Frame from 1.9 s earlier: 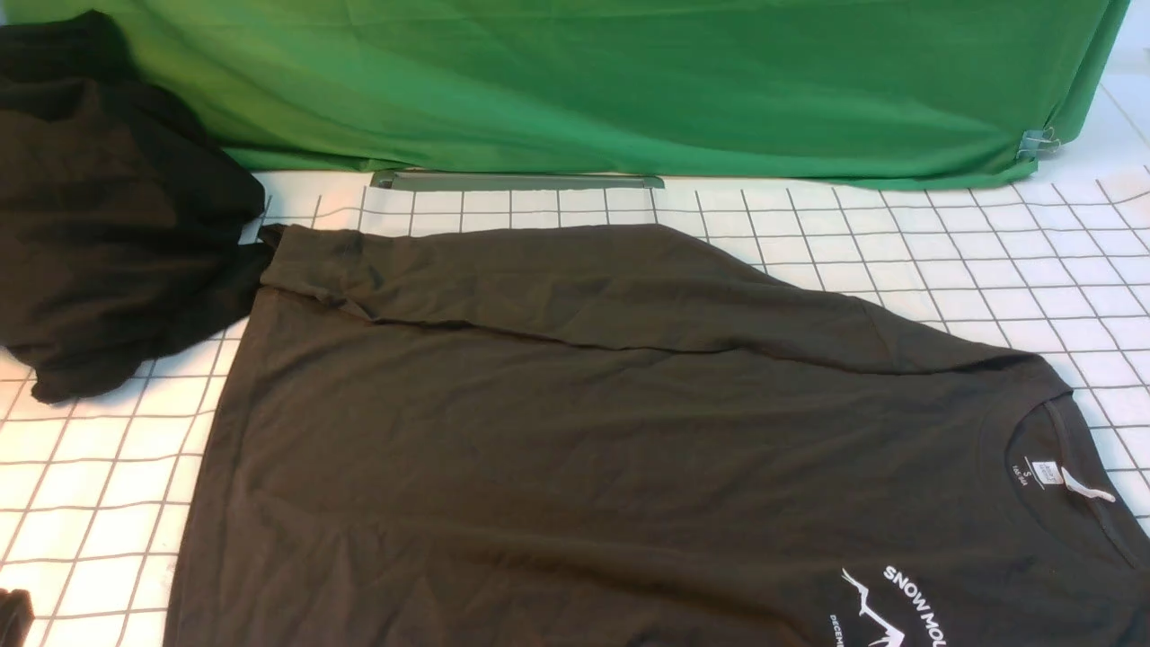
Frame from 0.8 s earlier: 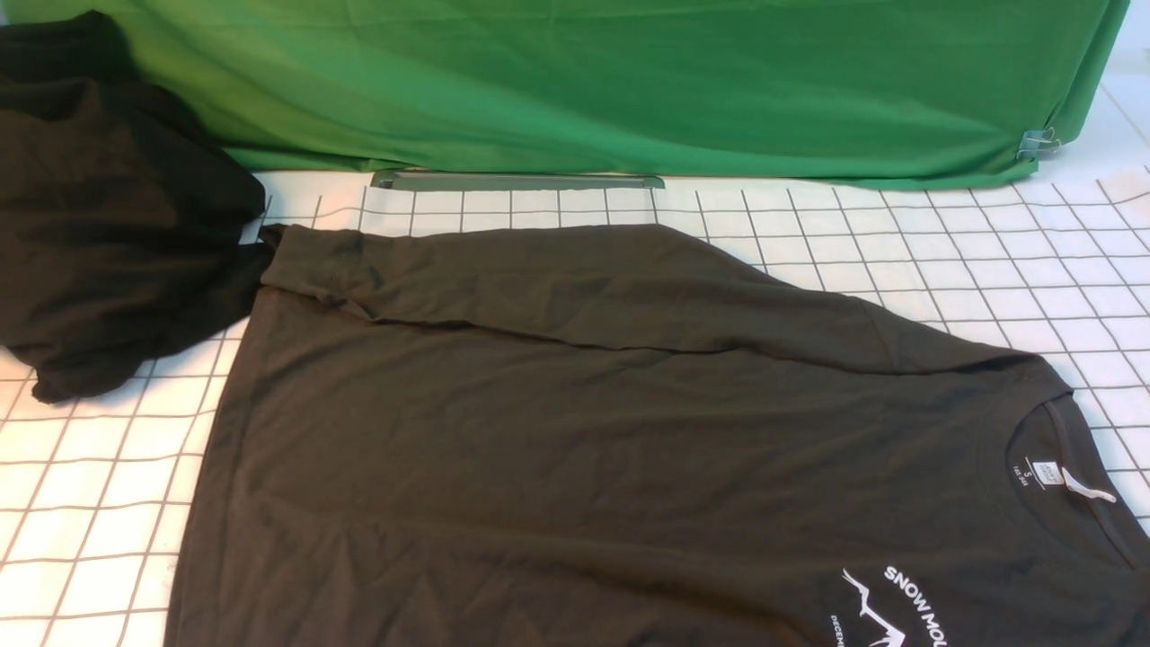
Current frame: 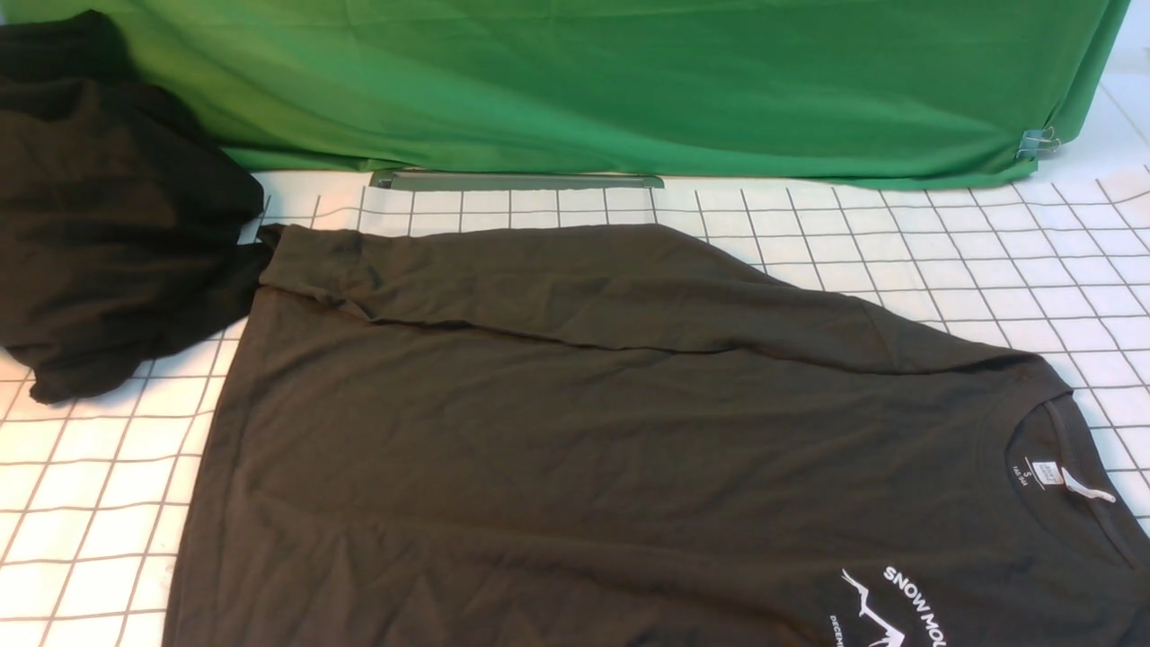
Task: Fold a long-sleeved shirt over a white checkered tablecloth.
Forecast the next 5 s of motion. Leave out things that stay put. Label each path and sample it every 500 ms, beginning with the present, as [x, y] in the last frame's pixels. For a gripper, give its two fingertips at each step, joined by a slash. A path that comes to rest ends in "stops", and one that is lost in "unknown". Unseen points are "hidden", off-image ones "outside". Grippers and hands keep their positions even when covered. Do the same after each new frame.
robot's left gripper: outside [38, 527]/[41, 527] outside outside outside outside [233, 344]/[237, 345] [226, 341]/[229, 341] [223, 321]/[226, 321] [225, 320]/[228, 320] [227, 333]/[231, 333]
robot's right gripper: outside outside [1052, 519]/[1054, 518] [1040, 490]/[1042, 489] [1039, 489]/[1043, 487] [1038, 486]/[1045, 483] [1036, 484]/[1044, 480] outside outside outside outside

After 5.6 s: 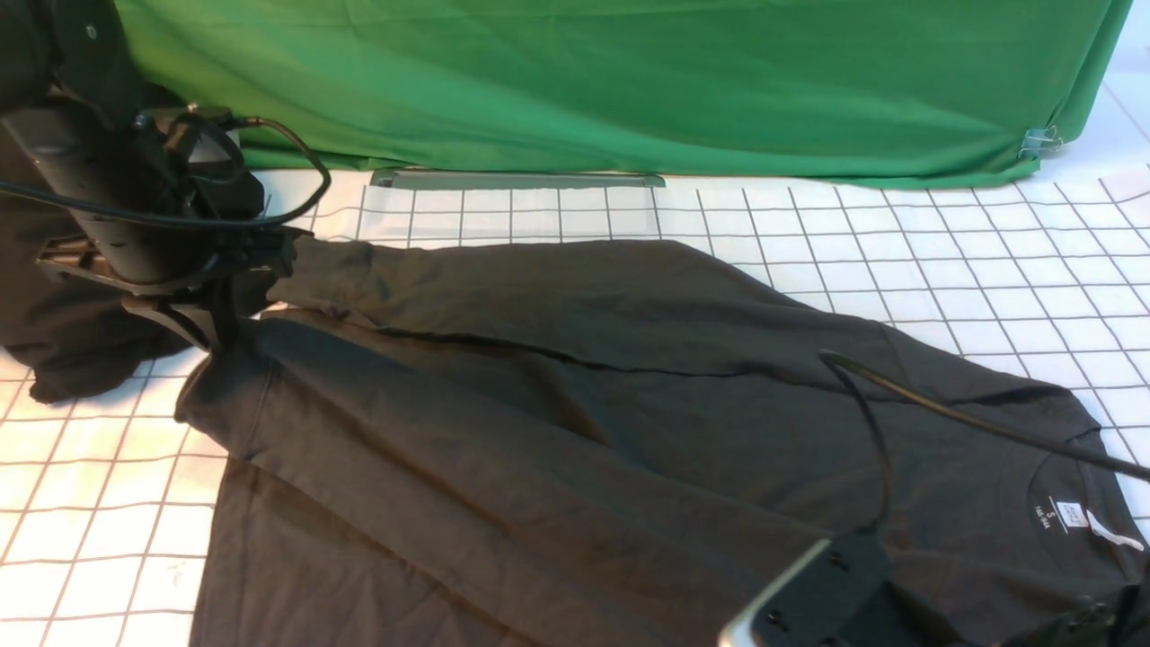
robot's left gripper: [218, 336]/[221, 336] [220, 335]/[223, 335] [220, 333]/[223, 333] [221, 333]/[224, 333] [222, 333]/[226, 333] [230, 344]/[233, 344] [231, 341]/[235, 341] [217, 339]/[250, 339] [212, 354]/[242, 354] [239, 362]/[240, 362] [247, 362]/[247, 362]

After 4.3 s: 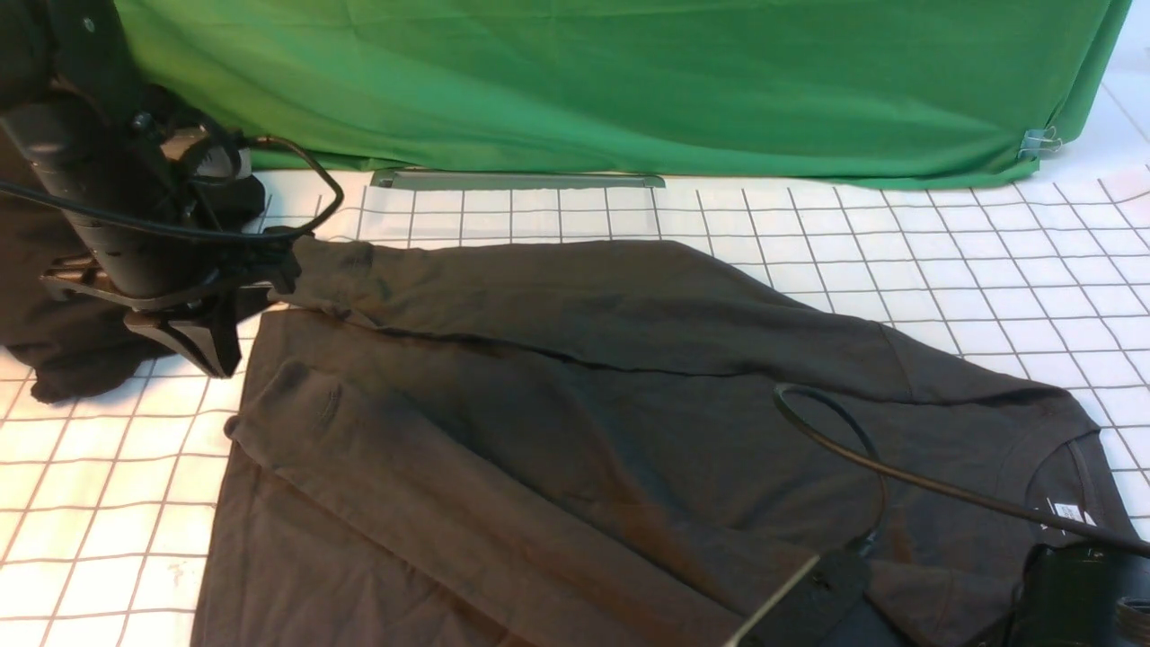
robot's left gripper: [227, 363]/[228, 363] [247, 362]/[247, 362] [252, 360]/[252, 360] [252, 361]/[252, 361] [252, 361]/[252, 361] [269, 369]/[269, 369] [272, 432]/[304, 435] [281, 466]/[313, 469] [275, 485]/[275, 485] [241, 488]/[245, 488] [243, 302]/[312, 306]

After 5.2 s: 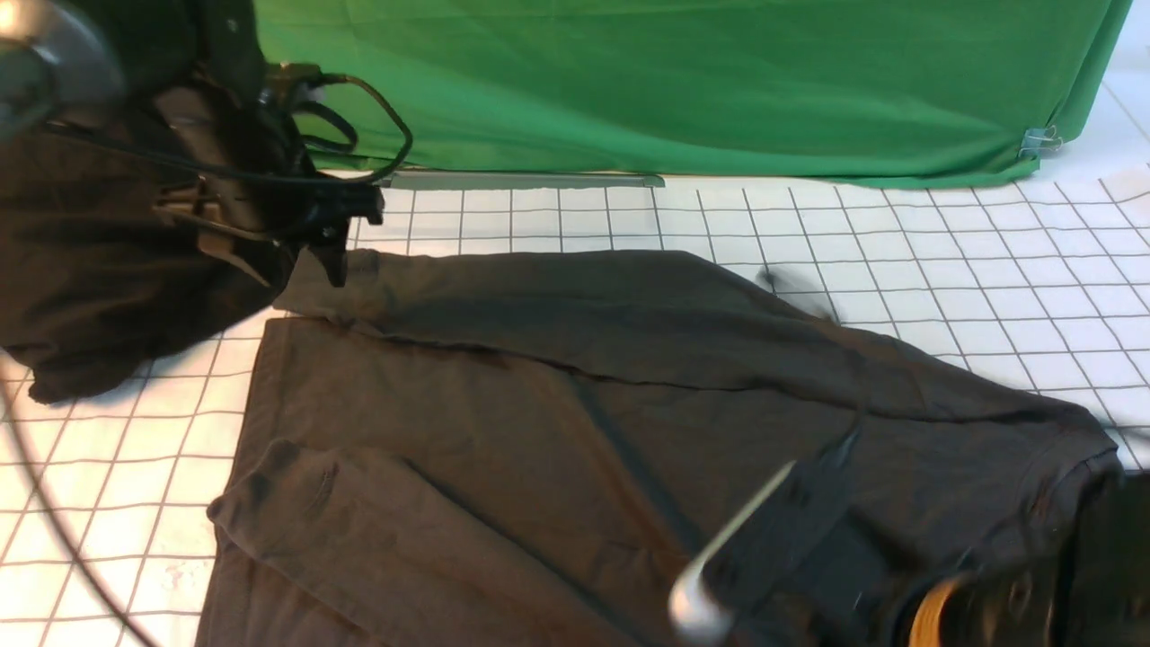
dark long-sleeved shirt: [631, 480] [631, 480] [631, 480] [635, 489] [639, 498] [640, 501] [640, 501] [640, 501] [640, 501] [639, 501] [632, 494]
robot's left gripper: [280, 271]/[338, 271] [282, 293]/[333, 291] [296, 296]/[319, 295] [309, 180]/[313, 179] [206, 390]/[212, 389] [175, 558]/[182, 556] [120, 634]/[198, 618] [161, 329]/[221, 319] [250, 333]/[306, 329] [291, 330]/[308, 331] [289, 284]/[294, 285]
robot's right gripper: outside [930, 541]/[930, 541] [920, 534]/[920, 534] [937, 494]/[938, 494] [1028, 432]/[1029, 432] [979, 469]/[982, 468] [968, 458]/[972, 456] [913, 319]/[918, 316] [839, 282]/[859, 278] [788, 283]/[821, 275] [710, 355]/[747, 337]

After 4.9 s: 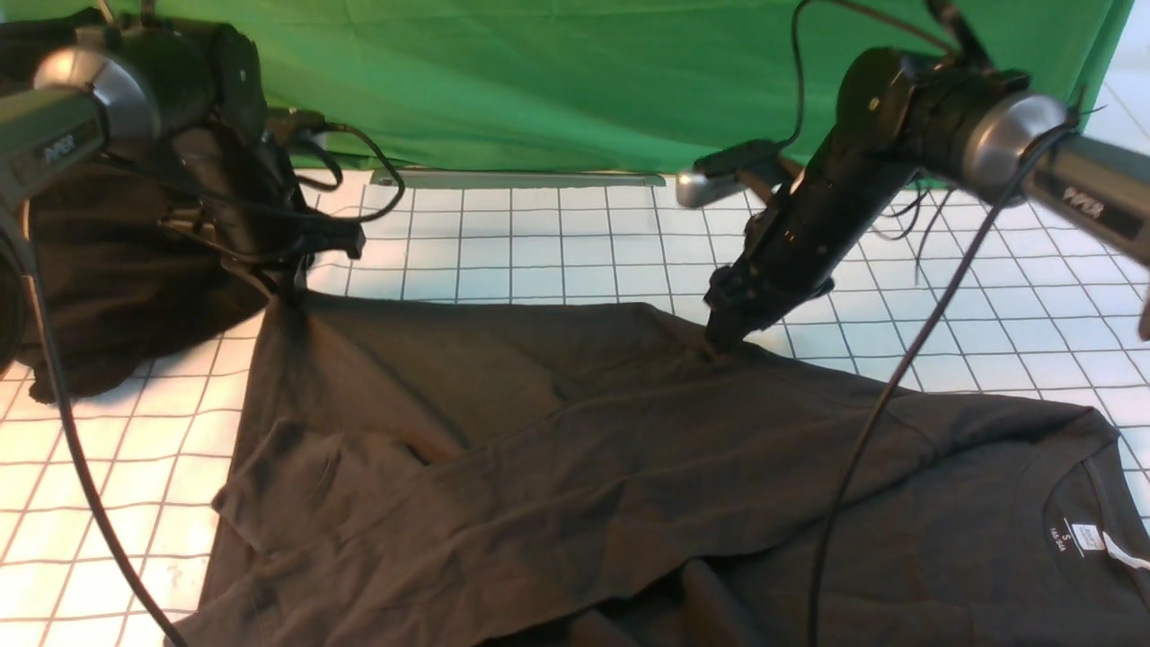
dark long-sleeved shirt: [636, 498] [618, 478] [599, 435] [602, 444] [602, 444] [602, 444] [602, 444] [602, 444] [593, 448] [593, 439] [589, 394]
robot's left gripper: [291, 293]/[295, 294] [280, 261]/[284, 262] [279, 176]/[297, 181] [265, 123]/[292, 125] [199, 540]/[199, 540] outside outside outside outside outside [116, 343]/[121, 343]
robot's right gripper: [714, 341]/[752, 323] [721, 313]/[724, 311] [722, 222]/[754, 207] [866, 182]/[871, 180] [889, 547]/[912, 531] outside/[816, 625] outside/[816, 624] outside outside outside [743, 368]/[746, 365]

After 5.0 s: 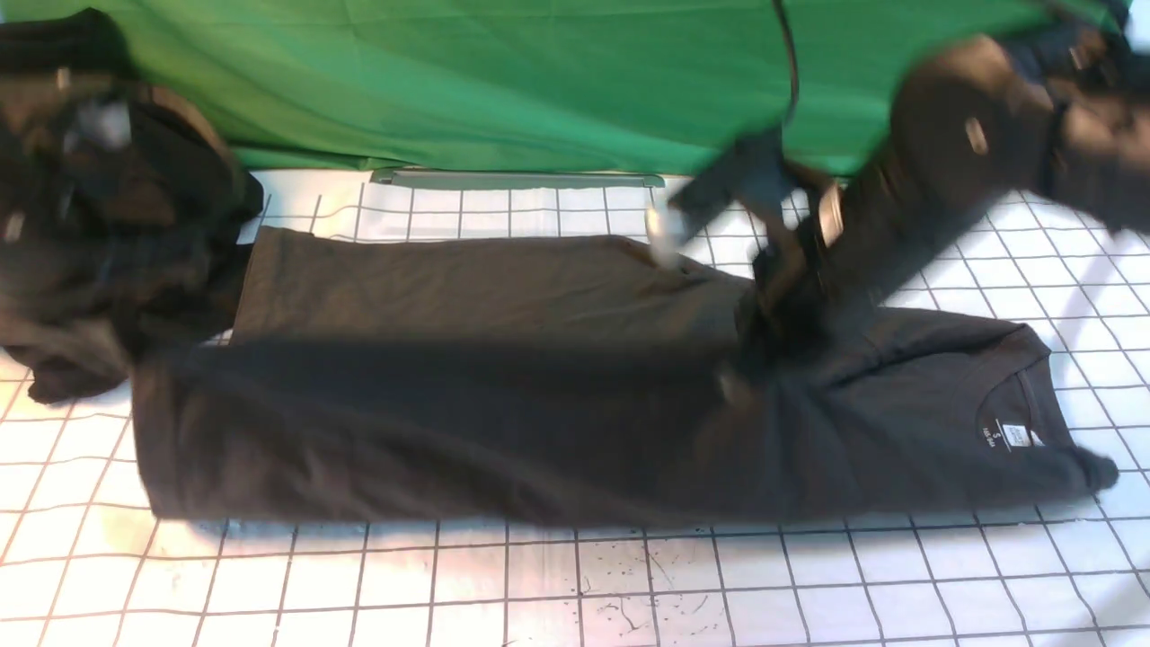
dark long-sleeved shirt: [589, 394] [584, 360] [578, 341] [575, 341] [575, 343] [575, 343] [602, 334] [595, 340] stops
robot's left gripper: [116, 343]/[121, 343] [215, 198]/[218, 198] [200, 222]/[232, 220] [224, 118]/[238, 117] [319, 354]/[319, 354] [306, 388]/[306, 388] [305, 387]/[306, 387] [304, 385]/[304, 385] [290, 306]/[291, 306] [242, 179]/[262, 176] [241, 224]/[299, 221]
robot's right gripper: [743, 368]/[746, 365] [684, 213]/[687, 211] [647, 225]/[684, 206] [876, 154]/[879, 152] [937, 306]/[969, 303] [880, 340]/[907, 335] [916, 252]/[918, 251] [925, 273]/[945, 267] [1046, 257]/[1051, 256] [972, 254]/[974, 253] [825, 196]/[835, 194]

